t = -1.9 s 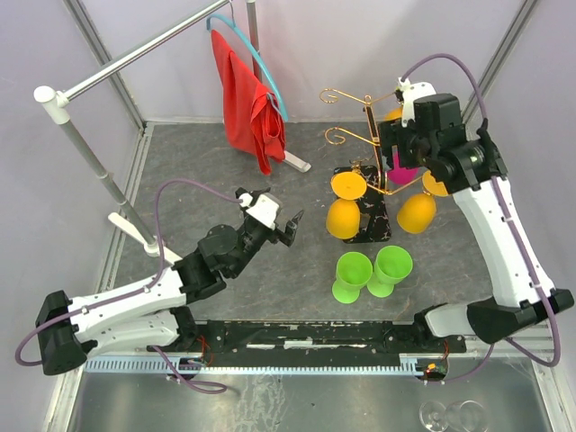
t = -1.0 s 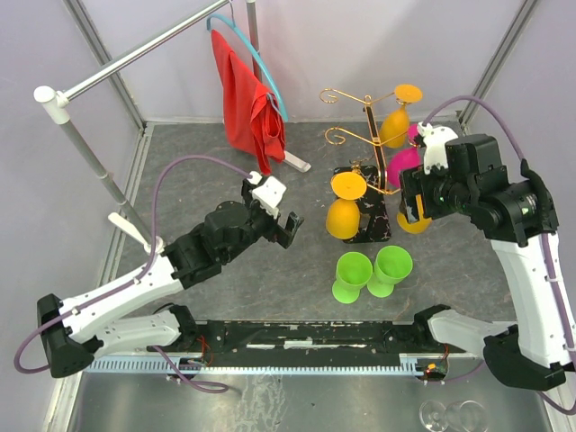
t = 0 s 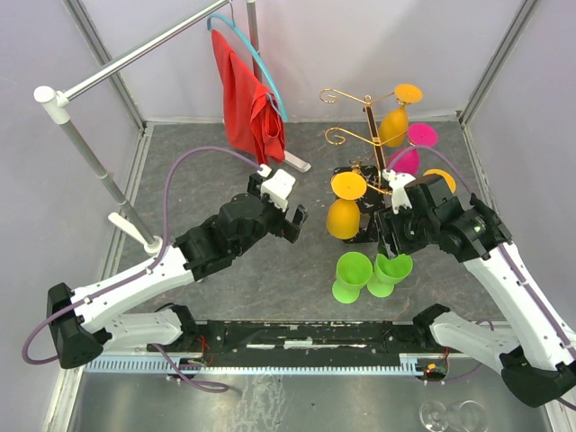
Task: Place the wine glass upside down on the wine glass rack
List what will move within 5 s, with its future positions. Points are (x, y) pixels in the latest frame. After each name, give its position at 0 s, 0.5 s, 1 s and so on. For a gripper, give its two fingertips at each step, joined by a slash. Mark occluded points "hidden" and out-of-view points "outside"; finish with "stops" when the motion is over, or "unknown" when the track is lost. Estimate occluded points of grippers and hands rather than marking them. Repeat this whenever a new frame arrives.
green plastic wine glass: (390, 270) (390, 270) (390, 270) (390, 270) (390, 270) (390, 270) (390, 270) (390, 270) (391, 269) (398, 256) (391, 236)
robot's left gripper: (277, 194)/(306, 213) (274, 193)/(303, 212) (272, 193)/(302, 211) (270, 192)/(300, 210) (270, 192)/(300, 210) (268, 191)/(298, 209) stops
robot's right gripper: (379, 249)/(398, 241) (375, 255)/(390, 249) (374, 253)/(384, 250) (377, 253)/(387, 249) (380, 257)/(392, 253) (377, 266)/(388, 262) (378, 261)/(390, 257) (374, 267)/(384, 263) (376, 271)/(382, 269) (386, 254)/(386, 254) (397, 231)/(397, 231)

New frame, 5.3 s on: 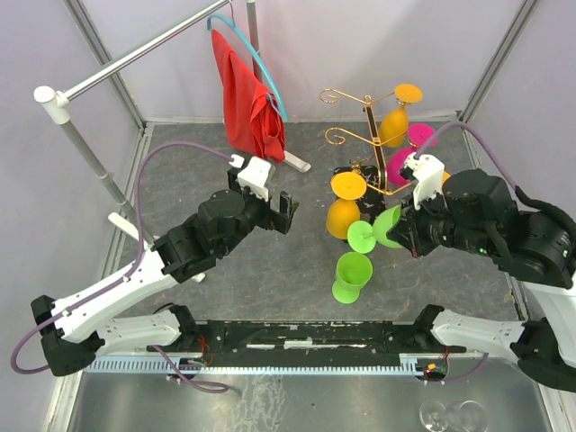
green plastic wine glass: (383, 229) (378, 199) (351, 151) (331, 141) (314, 143) (297, 146) (293, 156) (293, 156) (291, 157) stops
robot's left gripper: (264, 187)/(296, 202) (251, 183)/(285, 193) (251, 175)/(283, 175) (261, 169)/(265, 148) (291, 165)/(283, 143) (284, 154)/(273, 135) (278, 148)/(274, 139) (278, 146)/(275, 140) (276, 145)/(274, 140) (277, 144)/(276, 139) (270, 140)/(269, 138)
robot's right gripper: (388, 234)/(388, 234) (388, 214)/(388, 214) (363, 166)/(363, 166) (329, 152)/(329, 152) (318, 155)/(318, 155) (305, 169)/(305, 169) (303, 179)/(303, 179) (298, 180)/(298, 180) (292, 183)/(292, 183) (293, 187)/(294, 186) (299, 190)/(303, 184)

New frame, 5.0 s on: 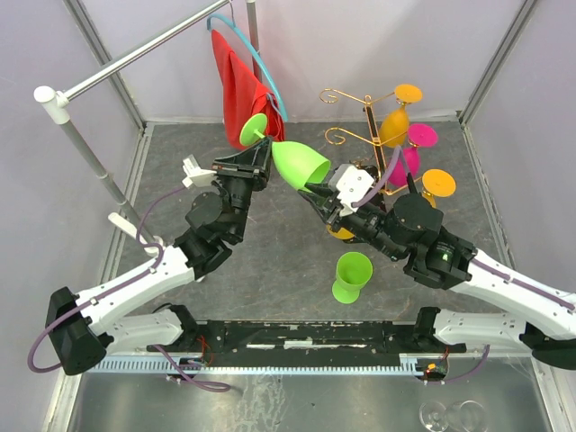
green plastic wine glass: (290, 157) (273, 162) (276, 175) (295, 179) (313, 172) (329, 164) (339, 160) (340, 155) (326, 154) (321, 163) (337, 173)
orange plastic wine glass: (345, 207) (345, 207) (345, 207) (345, 207) (345, 207) (345, 207) (345, 207) (345, 207) (345, 207) (345, 207) (359, 219)
orange plastic wine glass: (399, 117) (399, 117) (399, 117) (399, 117) (399, 117) (399, 117) (399, 117) (399, 117) (399, 117) (397, 116) (375, 116)
robot's left gripper: (270, 139)/(270, 137) (256, 140)/(257, 139) (273, 155)/(276, 155) (300, 163)/(303, 165) (319, 158)/(321, 161) (334, 152)/(336, 154) (343, 148)/(345, 150) (344, 142)/(346, 144) (329, 140)/(331, 142) (328, 149)/(330, 151) (340, 162)/(341, 164)
robot's right gripper: (298, 189)/(301, 184) (316, 194)/(331, 177) (351, 183)/(385, 163) (395, 188)/(434, 172) (398, 193)/(437, 177) (398, 192)/(438, 176) (395, 192)/(434, 175) stops

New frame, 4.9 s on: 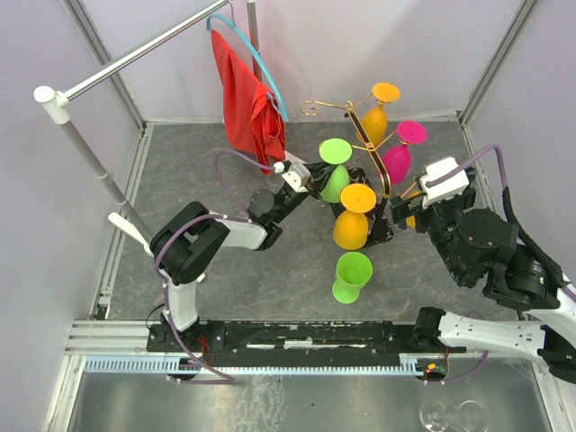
green plastic wine glass: (335, 171) (347, 184) (348, 191) stops
green plastic wine glass: (352, 276) (352, 276) (352, 276) (352, 276) (352, 276) (352, 276) (352, 276) (349, 277) (343, 281) (337, 259) (312, 224)
orange plastic wine glass: (354, 217) (384, 228) (392, 231) stops
orange plastic wine glass: (377, 115) (362, 120) (357, 121) stops
orange plastic wine glass: (428, 198) (439, 189) (443, 186) stops
robot's left gripper: (338, 161)/(340, 162) (354, 176)/(355, 177) (342, 182)/(354, 196) (311, 183)/(328, 199) (267, 178)/(288, 187) (245, 184)/(267, 190) (238, 185)/(261, 191) (237, 186)/(260, 192) (235, 186)/(259, 191) (225, 188)/(253, 189) (222, 196)/(227, 178)
robot's right gripper: (390, 191)/(432, 173) (394, 194)/(436, 177) (393, 195)/(435, 179) (389, 199)/(429, 184) (349, 229)/(374, 210) (343, 255)/(362, 238) (342, 259)/(355, 243) (342, 264)/(352, 247) (340, 260)/(344, 254) (349, 253)/(349, 253) (333, 208)/(333, 208)

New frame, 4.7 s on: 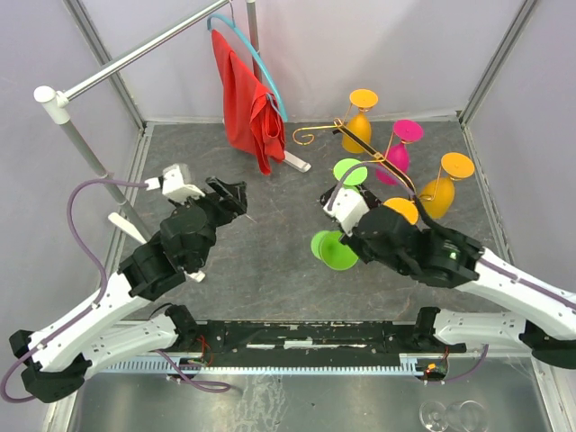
green plastic wine glass: (335, 249) (295, 206) (267, 194) (264, 196) (261, 204) (260, 204) (259, 202) (252, 197) (259, 192) (276, 190) (294, 179)
robot's left gripper: (219, 192)/(243, 182) (233, 195)/(229, 174) (259, 196)/(250, 174) (258, 190)/(252, 177) (257, 189)/(251, 178) (254, 189)/(250, 181) (253, 183)/(251, 181) (240, 173)/(240, 171) (260, 167)/(263, 167) (278, 173)/(280, 174) (296, 163)/(298, 164)
robot's right gripper: (349, 234)/(349, 234) (316, 194)/(316, 194) (290, 185)/(290, 185) (286, 189)/(286, 189) (283, 196)/(283, 196) (282, 198)/(282, 198) (283, 198)/(283, 198) (294, 214)/(310, 195) (329, 215)/(356, 192) (353, 215)/(384, 193) (370, 210)/(408, 188)

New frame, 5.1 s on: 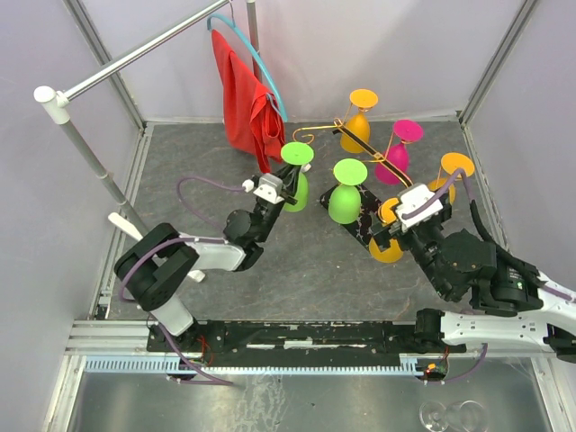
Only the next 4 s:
green plastic wine glass: (295, 177) (310, 170) (314, 161) (309, 155) (309, 160) stops
robot's left gripper: (299, 160)/(301, 161) (316, 153)/(318, 154) (321, 144)/(323, 145) (304, 135)/(307, 136) (296, 146)/(299, 147) (305, 149)/(315, 154) (277, 166)/(306, 178) (247, 161)/(279, 170) (241, 165)/(274, 173)
robot's right gripper: (370, 210)/(408, 188) (377, 208)/(415, 186) (379, 207)/(418, 185) (377, 207)/(415, 185) (374, 207)/(412, 185) (373, 208)/(411, 186) (374, 208)/(413, 187) (341, 196)/(378, 171) (359, 124)/(396, 107)

